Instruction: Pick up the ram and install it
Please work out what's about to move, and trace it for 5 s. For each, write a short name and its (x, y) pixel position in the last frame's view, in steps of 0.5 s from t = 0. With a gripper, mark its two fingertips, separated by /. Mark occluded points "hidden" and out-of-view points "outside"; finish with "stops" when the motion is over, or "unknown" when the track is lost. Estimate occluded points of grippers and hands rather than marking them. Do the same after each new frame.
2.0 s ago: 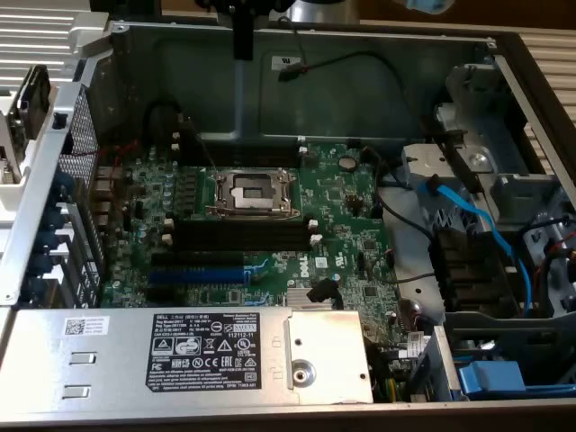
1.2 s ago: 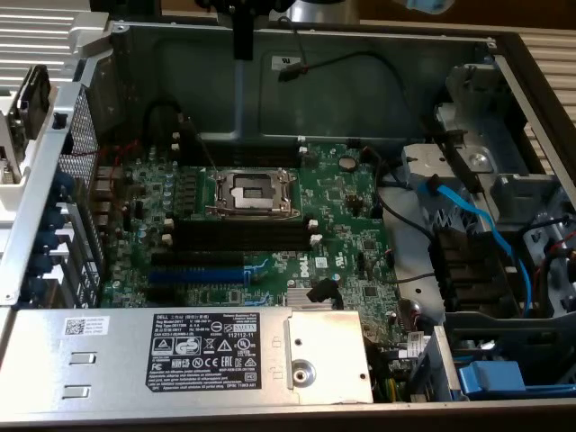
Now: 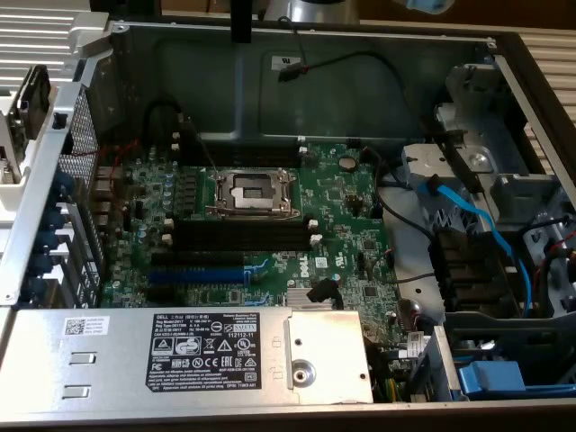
gripper: (239, 34)/(239, 34) (228, 21)/(228, 21) (201, 14)/(200, 14) (172, 11)/(172, 11) (141, 8)/(141, 8) (111, 6)/(111, 6) (80, 4)/(80, 4) (50, 8)/(50, 8) (23, 17)/(22, 17) outside outside

